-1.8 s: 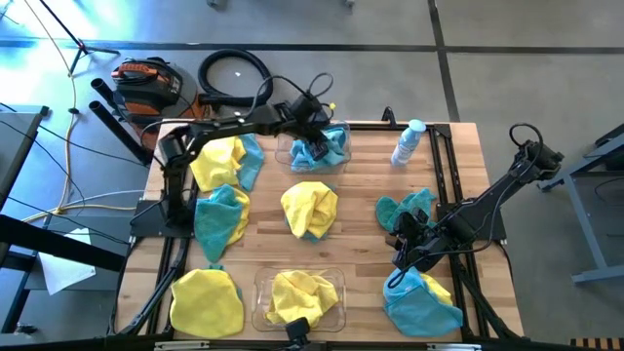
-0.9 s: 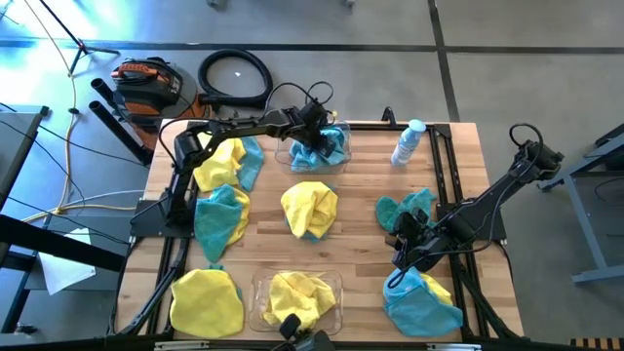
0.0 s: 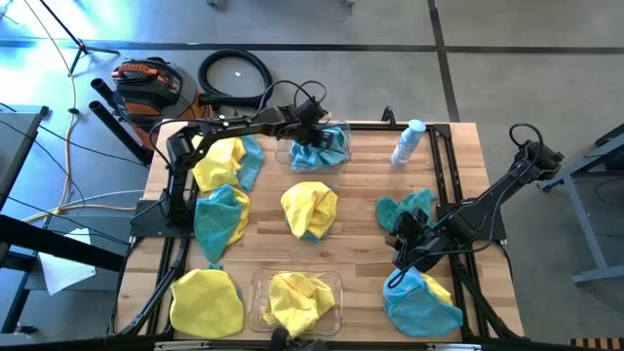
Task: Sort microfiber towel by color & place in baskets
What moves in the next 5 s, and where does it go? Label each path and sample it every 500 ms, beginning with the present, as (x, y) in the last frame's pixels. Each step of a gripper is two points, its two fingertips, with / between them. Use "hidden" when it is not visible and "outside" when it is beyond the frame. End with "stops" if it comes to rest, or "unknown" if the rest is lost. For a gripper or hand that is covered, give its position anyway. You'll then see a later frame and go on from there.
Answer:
robot's left gripper: (315, 142)/(321, 143) (313, 154)/(319, 155) (316, 150)/(322, 150) (316, 143)/(322, 144) (310, 135)/(317, 136) (301, 173)/(306, 178) (273, 219)/(275, 226) (247, 231)/(248, 238) (235, 229)/(235, 236) (229, 225)/(229, 232) (231, 226)/(230, 233)
robot's right gripper: (387, 242)/(390, 236) (388, 241)/(392, 234) (390, 240)/(393, 233) (389, 240)/(393, 233) (389, 240)/(393, 233) (389, 240)/(393, 233) (389, 240)/(393, 233) (381, 243)/(384, 237) (370, 238)/(371, 236) (386, 272)/(387, 271) (416, 283)/(423, 277)

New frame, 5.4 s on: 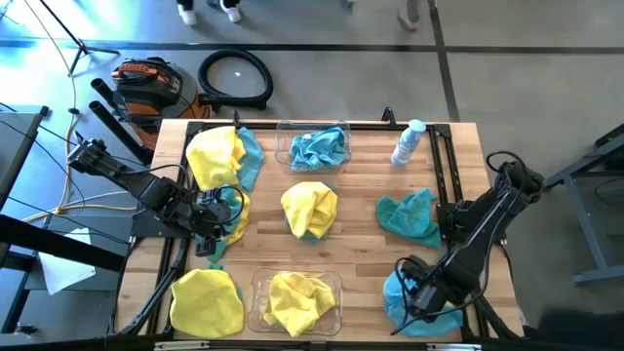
blue microfiber towel: (418, 306) (415, 305) (393, 287) (358, 218) (325, 162) (302, 139) (293, 138) (292, 141) (296, 142) stops
robot's left gripper: (232, 226)/(231, 234) (233, 227)/(233, 234) (234, 227)/(233, 234) (235, 222)/(235, 230) (239, 212)/(239, 219) (238, 203)/(239, 209) stops
robot's right gripper: (418, 296)/(425, 288) (412, 309)/(412, 308) (399, 277)/(399, 277) (369, 201)/(369, 201) (327, 140)/(327, 140) (303, 125)/(303, 125) (300, 137)/(300, 137) (295, 151)/(295, 151) (294, 153)/(295, 152) (291, 147)/(296, 141) (311, 160)/(315, 155)

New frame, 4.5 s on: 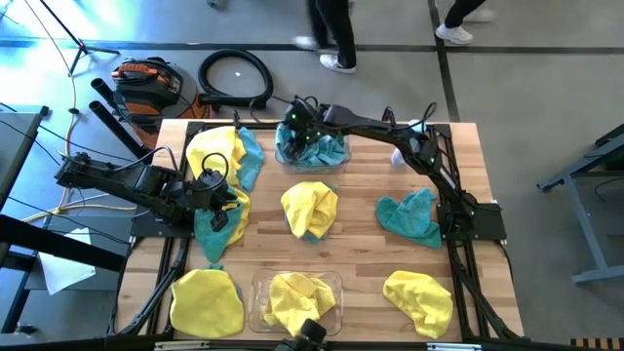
yellow microfiber towel: (215, 158) (215, 158) (215, 158) (215, 158) (215, 158) (215, 158) (218, 160) (244, 166) (268, 179) (283, 218) (298, 258)
robot's left gripper: (238, 199)/(240, 205) (238, 200)/(240, 206) (237, 203)/(239, 208) (237, 191)/(242, 197) (230, 169)/(241, 173) (222, 161)/(233, 162) (230, 171)/(232, 171) (238, 154)/(238, 154) (257, 165)/(257, 165) (277, 228)/(277, 228) (286, 273)/(286, 273)
robot's right gripper: (291, 147)/(296, 141) (311, 160)/(315, 155) (338, 182)/(344, 178) (369, 208)/(375, 205) (386, 223)/(391, 219) (396, 220)/(398, 217) stops

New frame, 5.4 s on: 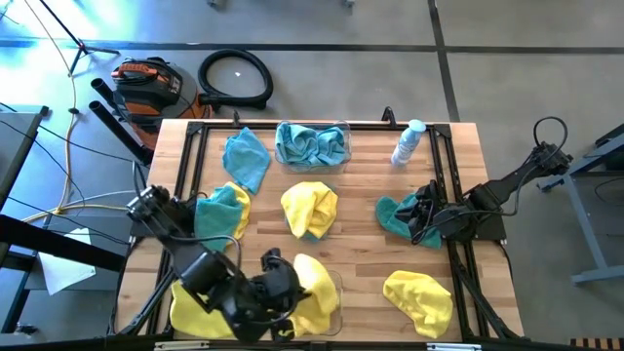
teal microfiber towel: (409, 216) (409, 216) (409, 216) (409, 216) (409, 216) (409, 216) (409, 216) (409, 216) (409, 216) (401, 218) (374, 203)
robot's left gripper: (310, 294)/(310, 294) (318, 306)/(318, 306) (321, 302)/(321, 302) (321, 299)/(322, 301) (320, 298)/(323, 307) (309, 281)/(311, 292) (303, 246)/(304, 256) (297, 211)/(300, 220) (280, 199)/(284, 207) (260, 189)/(264, 196) (246, 183)/(250, 189)
robot's right gripper: (395, 216)/(397, 213) (395, 216)/(396, 214) (394, 217)/(396, 215) (394, 218)/(396, 216) (395, 218)/(397, 215) (394, 219)/(396, 216) (393, 226)/(396, 221) (396, 228)/(399, 219) (406, 227)/(412, 218) (393, 229)/(400, 225) (376, 212)/(376, 212)

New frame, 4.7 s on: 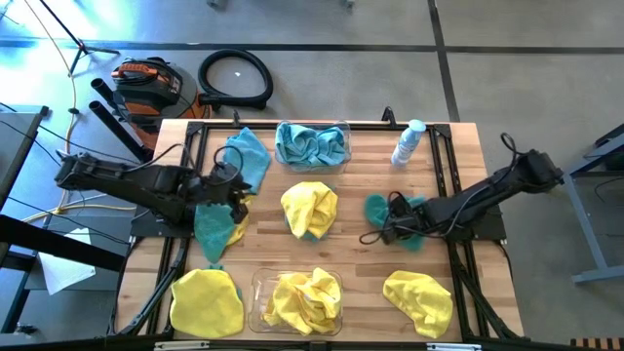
teal microfiber towel: (396, 218) (359, 192) (338, 168) (317, 143) (320, 145) (321, 145) stops
robot's left gripper: (252, 187)/(256, 194) (245, 181)/(249, 188) (245, 180)/(249, 187) (245, 180)/(249, 187) (245, 181)/(249, 188) (245, 181)/(249, 188) (245, 181)/(249, 188) (253, 184)/(256, 191) (289, 191)/(292, 198) (309, 200)/(314, 206) (304, 209)/(304, 209)
robot's right gripper: (389, 225)/(392, 223) (361, 187)/(361, 187) (332, 130)/(332, 130) (325, 142)/(325, 142) (332, 155)/(332, 155) (328, 152)/(333, 148) (335, 155)/(340, 150) (363, 182)/(369, 179) (375, 203)/(380, 201) (375, 207)/(380, 204) (375, 212)/(380, 207)

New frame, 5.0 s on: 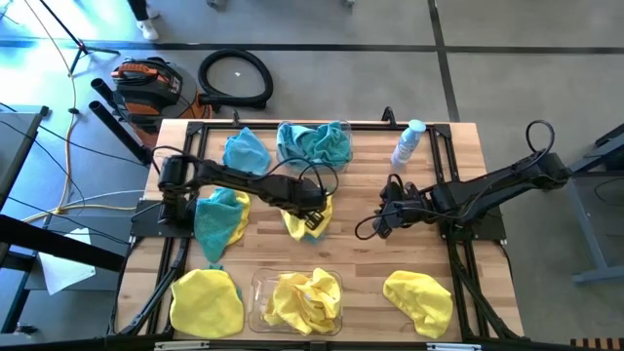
yellow microfiber towel: (306, 212) (307, 212) (299, 226) (284, 269) (255, 303) (269, 300) (280, 298) (285, 301) stops
robot's left gripper: (304, 209)/(304, 209) (303, 203)/(303, 203) (292, 222)/(292, 222) (272, 266)/(272, 266) (245, 313)/(245, 313) (265, 297)/(265, 297) (285, 292)/(285, 292) (277, 303)/(277, 303) (280, 297)/(280, 297) (280, 298)/(281, 304) (280, 297)/(282, 304)

